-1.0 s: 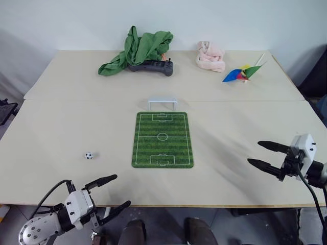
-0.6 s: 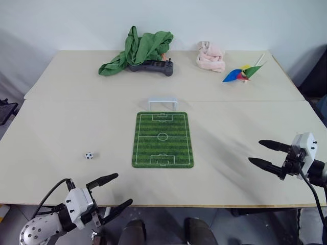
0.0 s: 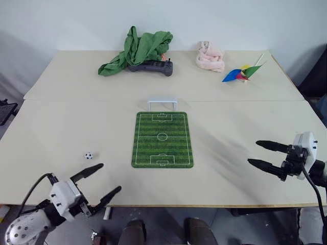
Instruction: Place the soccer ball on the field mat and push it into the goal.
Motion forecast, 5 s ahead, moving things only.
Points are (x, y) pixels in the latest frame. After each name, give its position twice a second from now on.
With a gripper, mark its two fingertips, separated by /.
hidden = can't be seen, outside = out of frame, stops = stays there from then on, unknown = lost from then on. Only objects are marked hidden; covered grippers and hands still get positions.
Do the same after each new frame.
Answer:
small black and white soccer ball: (89, 156) hidden (88, 156) (89, 154) (100, 152) (137, 150) (170, 153) (165, 157) (164, 158) (159, 159) (156, 160)
left gripper: (103, 165)/(121, 187) (78, 137)/(99, 151) (85, 148)/(103, 158) (89, 151)/(97, 157) (101, 149)/(106, 155) (137, 147)/(142, 155) (171, 149)/(174, 158) (167, 154)/(170, 162) (166, 153)/(169, 162) (163, 148)/(169, 165) (161, 145)/(166, 164)
right gripper: (255, 142)/(247, 160) (248, 135)/(241, 155) (246, 139)/(240, 161) (249, 142)/(243, 163) (252, 142)/(245, 164) (257, 146)/(250, 168) (258, 157)/(248, 179) (266, 159)/(253, 179) (266, 156)/(253, 176) (267, 154)/(254, 174) (267, 152)/(254, 172)

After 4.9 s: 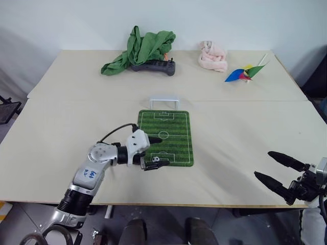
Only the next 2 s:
small black and white soccer ball: (156, 160) (157, 160) (158, 152) (166, 118) (168, 100)
left gripper: (162, 140)/(170, 163) (153, 164)/(153, 170) (158, 162)/(157, 166) (157, 129)/(157, 132) (148, 130)/(148, 132)
right gripper: (267, 153)/(254, 172) (268, 150)/(254, 169) (268, 157)/(255, 177) (271, 154)/(256, 172) (270, 145)/(256, 164)

